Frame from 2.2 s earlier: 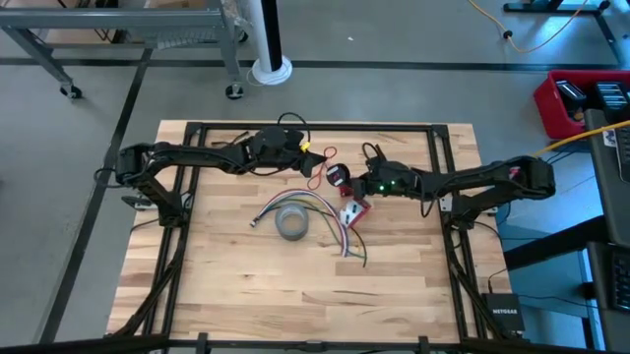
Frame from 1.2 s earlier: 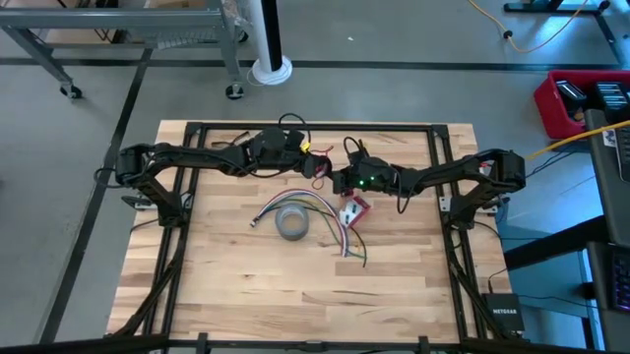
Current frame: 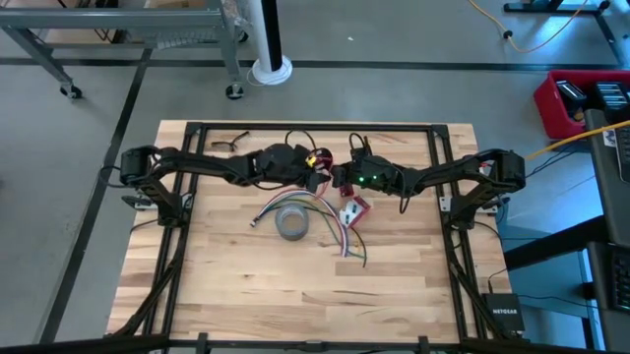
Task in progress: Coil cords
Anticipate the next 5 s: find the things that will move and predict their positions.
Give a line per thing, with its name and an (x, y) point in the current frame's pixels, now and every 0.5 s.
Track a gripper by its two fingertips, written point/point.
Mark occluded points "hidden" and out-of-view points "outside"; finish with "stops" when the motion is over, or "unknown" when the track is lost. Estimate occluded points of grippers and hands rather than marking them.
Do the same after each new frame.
black spool of red wire: (320, 160) (319, 163) (319, 159) (319, 157) (323, 156) (331, 161) (337, 168) stops
robot's left gripper: (330, 177)/(330, 177) (332, 165)/(332, 165) (329, 178)/(329, 178) (326, 191)/(326, 191) (310, 185)/(310, 185) (299, 180)/(299, 180) (302, 159)/(302, 159) (314, 176)/(315, 178) (306, 183)/(309, 185) (297, 188)/(301, 191) (299, 178)/(299, 178)
robot's right gripper: (325, 167)/(325, 167) (324, 171)/(324, 171) (322, 166)/(322, 166) (324, 164)/(324, 164) (329, 163)/(329, 163) (336, 167)/(336, 167) (344, 178)/(344, 178) stops

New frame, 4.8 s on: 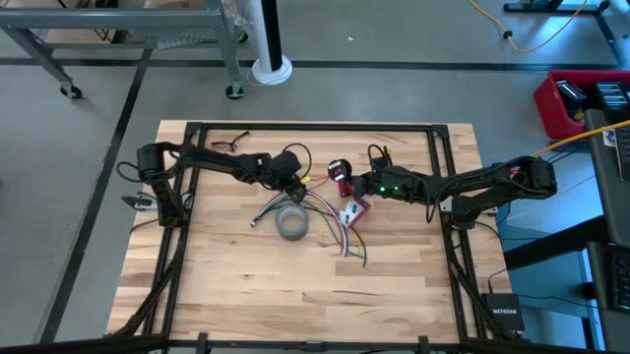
black spool of red wire: (339, 171) (337, 171) (336, 170) (336, 169) (342, 164) (345, 168) (347, 167) (348, 167) (345, 171) (353, 173) (369, 172)
thin red wire: (313, 184) (311, 173) (309, 161) (309, 151) (318, 145) (329, 149) (327, 154) (327, 160) (325, 163) (322, 170) (329, 180)
robot's left gripper: (299, 185)/(300, 186) (302, 161)/(302, 161) (313, 150)/(313, 150) (319, 134)/(319, 134) (335, 119)/(335, 119) (339, 137)/(339, 137) (331, 149)/(331, 149) (321, 156)/(324, 160) (313, 160)/(314, 164) (314, 177)/(315, 178) (307, 181)/(307, 181)
robot's right gripper: (345, 177)/(345, 177) (344, 183)/(345, 183) (343, 186)/(343, 186) (342, 177)/(342, 177) (344, 175)/(344, 175) (348, 177)/(348, 177) (351, 176)/(351, 176) (350, 176)/(351, 176) (349, 178)/(349, 178) (350, 185)/(351, 185) (371, 182)/(371, 182)

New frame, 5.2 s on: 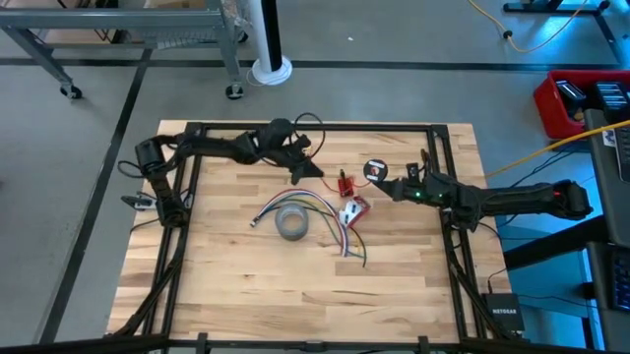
black spool of red wire: (375, 171) (374, 175) (373, 179) stops
thin red wire: (335, 184) (333, 185) (331, 186) (329, 187) (327, 188) (326, 189) (325, 190) stops
robot's left gripper: (324, 175)/(324, 176) (338, 171)/(338, 171) (341, 180)/(341, 180) (342, 176)/(344, 179) (353, 175)/(355, 178) (357, 176)/(358, 178) (363, 179)/(365, 181) (359, 170)/(361, 172) (357, 181)/(358, 182) (362, 184)/(362, 186) (363, 184)/(363, 185)
robot's right gripper: (373, 182)/(373, 182) (371, 188)/(371, 188) (371, 194)/(371, 194) stops

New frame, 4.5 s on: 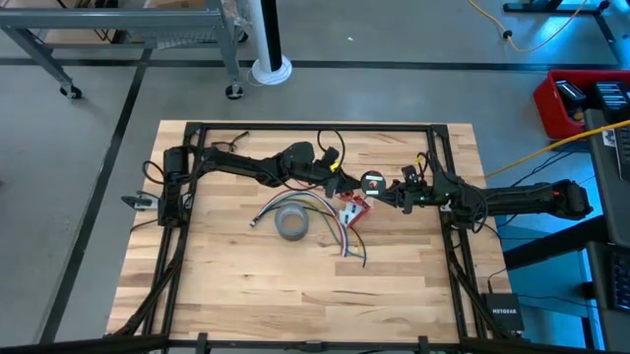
black spool of red wire: (373, 183) (373, 184) (373, 183) (371, 181) (364, 186) (356, 195) (357, 197) (358, 200) (359, 200) (359, 190) (359, 180)
robot's left gripper: (362, 184)/(362, 186) (363, 184)/(363, 185) (362, 181)/(362, 181) (360, 175)/(360, 175) (353, 177)/(353, 177) (346, 190)/(346, 190) (349, 196)/(349, 196) (349, 194)/(349, 194) (350, 193)/(350, 193) (350, 190)/(350, 190) (340, 169)/(340, 171)

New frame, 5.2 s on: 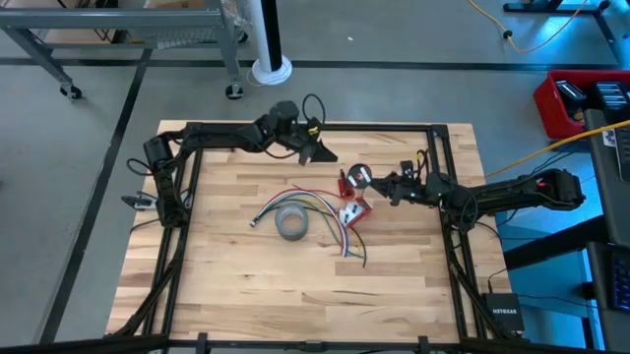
black spool of red wire: (359, 176) (363, 167) (366, 164) stops
thin red wire: (324, 191) (329, 188) (333, 187) (336, 186) stops
robot's left gripper: (338, 161)/(337, 162) (344, 190)/(344, 194) (346, 182)/(348, 193) (350, 183)/(352, 192) (349, 178)/(352, 186) (353, 181)/(355, 190) (355, 179)/(358, 187) (350, 180)/(354, 187) (355, 169)/(359, 176) (357, 173)/(358, 176) (357, 175)/(357, 176)
robot's right gripper: (365, 180)/(365, 180) (369, 169)/(369, 169) stops

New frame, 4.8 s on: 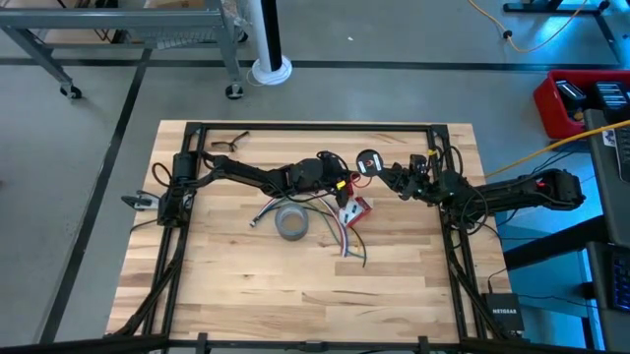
black spool of red wire: (369, 163) (367, 163) (361, 174) (358, 182) (357, 178) (357, 172) (356, 171) (356, 169) stops
thin red wire: (342, 185) (334, 183) (325, 184) (322, 187) (326, 186) (331, 183) (333, 183) (336, 182) (337, 181) (335, 182) (332, 185)
robot's left gripper: (359, 173)/(359, 174) (343, 176)/(343, 176) (327, 167)/(327, 167) (327, 164)/(327, 164) (327, 164)/(329, 168) (334, 177)/(333, 187) (338, 178)/(338, 187) (345, 176)/(347, 184) (344, 181)/(344, 181) (344, 181)/(344, 182) (335, 182)/(337, 188)
robot's right gripper: (373, 168)/(373, 168) (373, 167)/(373, 167) (365, 177)/(365, 177) (365, 188)/(365, 188) (364, 184)/(364, 184) (363, 175)/(363, 175) stops

